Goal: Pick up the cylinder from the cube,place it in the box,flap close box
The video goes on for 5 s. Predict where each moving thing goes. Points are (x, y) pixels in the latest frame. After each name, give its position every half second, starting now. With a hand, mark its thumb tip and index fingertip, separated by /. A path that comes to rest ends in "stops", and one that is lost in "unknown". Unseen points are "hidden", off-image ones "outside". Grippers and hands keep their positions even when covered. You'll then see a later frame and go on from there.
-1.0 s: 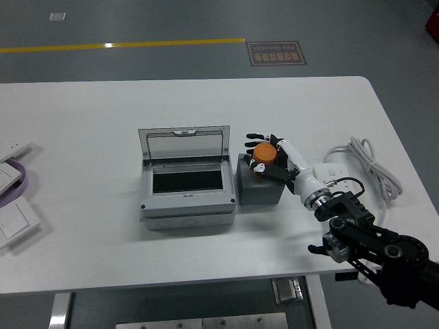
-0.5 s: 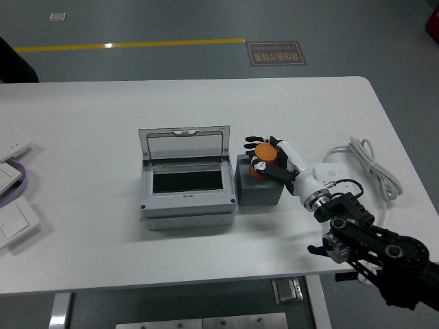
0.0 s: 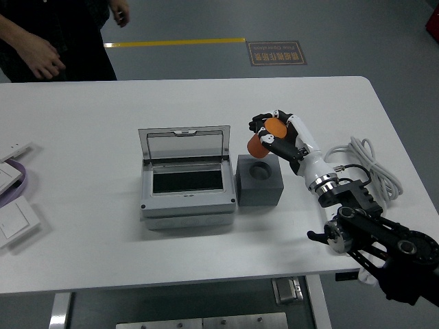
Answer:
orange cylinder: (267, 138) (226, 140) (193, 151) (188, 175) (193, 179) (193, 181) (183, 182) hidden hidden hidden hidden
transparent box flap: (185, 144) (185, 144) (185, 144) (185, 144) (185, 144) (185, 144) (185, 144) (185, 144) (185, 144) (185, 145) (185, 153)
black and white robot hand: (259, 130)/(253, 119) (209, 134)/(201, 122) (168, 155)/(159, 146) (164, 186)/(156, 173) (171, 187)/(163, 175) (171, 190)/(161, 175) (159, 197)/(154, 167) (139, 160)/(136, 125) (160, 134)/(162, 108) (176, 149)/(177, 125) (182, 163)/(183, 141)
human hand on the left: (64, 68)/(58, 75) (121, 96)/(117, 115) (154, 122)/(138, 156) (162, 127)/(141, 164) (161, 128)/(141, 164) (162, 130)/(141, 164) (161, 128)/(141, 164) (160, 128)/(141, 163) (161, 129)/(141, 164) stops
human hand on the right: (117, 22)/(123, 27) (196, 70)/(209, 83) (208, 117)/(233, 139) (206, 127)/(232, 156) (205, 126)/(232, 158) (207, 127)/(232, 159) (207, 126)/(233, 156) stops

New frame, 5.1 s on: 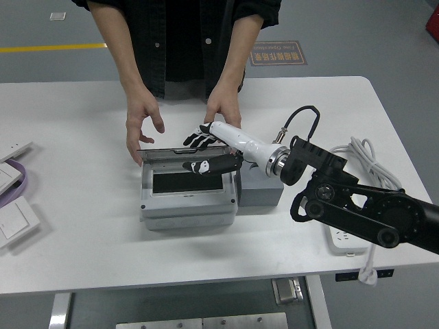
transparent box flap: (185, 154) (187, 174) stops
black and white robot hand: (183, 165)/(184, 144) (192, 166)/(193, 147) (236, 133)/(238, 118) (298, 87)/(301, 77) (325, 74)/(328, 67) (338, 74)/(342, 64) (343, 76)/(353, 59) (347, 80)/(361, 59) (352, 75)/(366, 55) (352, 72)/(367, 52) (350, 70)/(364, 50)
human hand on the left: (162, 132)/(141, 165) (147, 114)/(137, 137) (122, 83)/(119, 96) (106, 66)/(98, 75) outside outside outside outside outside outside outside
human hand on the right: (206, 128)/(233, 155) (201, 116)/(216, 133) (195, 100)/(198, 114) outside outside outside outside outside outside outside outside

